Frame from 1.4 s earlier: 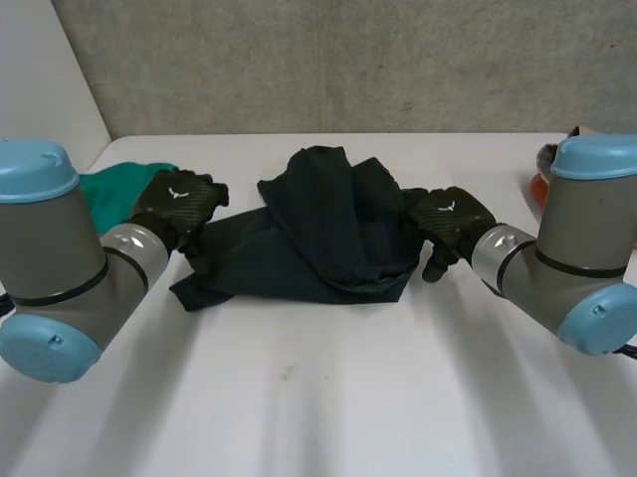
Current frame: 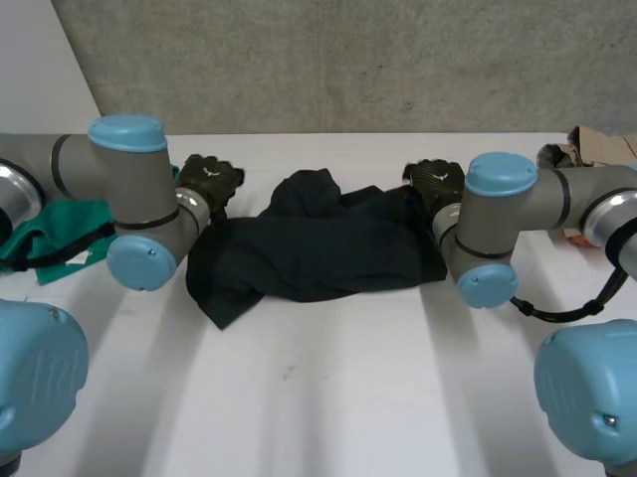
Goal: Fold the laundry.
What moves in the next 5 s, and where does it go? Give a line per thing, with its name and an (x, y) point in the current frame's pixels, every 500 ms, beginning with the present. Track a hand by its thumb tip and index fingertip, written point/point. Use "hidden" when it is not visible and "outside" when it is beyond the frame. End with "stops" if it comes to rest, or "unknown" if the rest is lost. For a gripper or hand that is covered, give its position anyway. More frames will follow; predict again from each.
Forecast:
black shorts: (315, 247) (315, 247) (316, 233) (325, 162) (322, 161) (310, 114) (317, 155) (338, 293) (336, 301) (335, 308) (332, 310)
left gloved robot hand: (220, 219)/(240, 182) (188, 236)/(218, 164) (209, 302)/(236, 245) outside (149, 25)/(171, 8) (165, 47)/(189, 21) (185, 181)/(214, 149) (202, 380)/(235, 347) (225, 328)/(254, 301) (247, 276)/(274, 254) (253, 280)/(280, 248)
right gloved robot hand: (421, 219)/(406, 179) (453, 211)/(430, 137) (437, 272)/(415, 222) (473, 108)/(454, 73) (475, 48)/(457, 20) (459, 64)/(441, 37) (456, 182)/(434, 154) (461, 367)/(431, 337) (470, 359)/(434, 325) (479, 351)/(437, 312) (474, 335)/(432, 292)

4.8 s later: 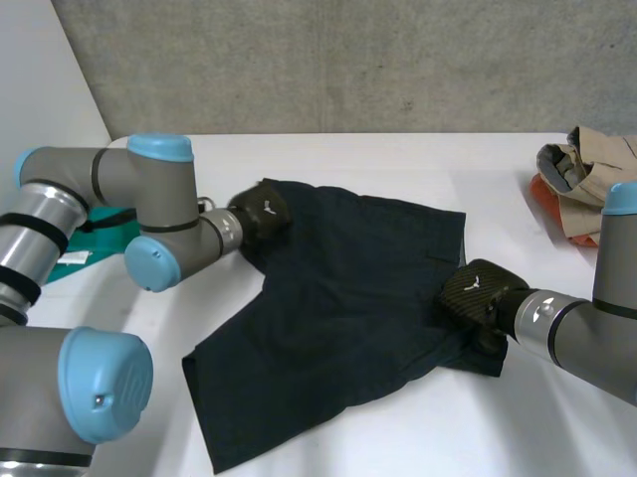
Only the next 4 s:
black shorts: (333, 313) (330, 305) (327, 298) (326, 295) (342, 315) (344, 309) (346, 315) (350, 326) (350, 284)
left gloved robot hand: (261, 244)/(286, 227) (242, 334)/(273, 280) (224, 423)/(259, 333) (238, 413)/(269, 356) (216, 441)/(261, 391) (219, 421)/(263, 326) (236, 414)/(275, 340) (255, 415)/(289, 381) (251, 275)/(280, 227)
right gloved robot hand: (485, 346)/(439, 305) (458, 319)/(422, 273) (431, 292)/(405, 242) (432, 266)/(415, 226) (470, 373)/(444, 340) (462, 318)/(433, 278) (467, 345)/(439, 310) (478, 405)/(451, 378) (458, 258)/(436, 220)

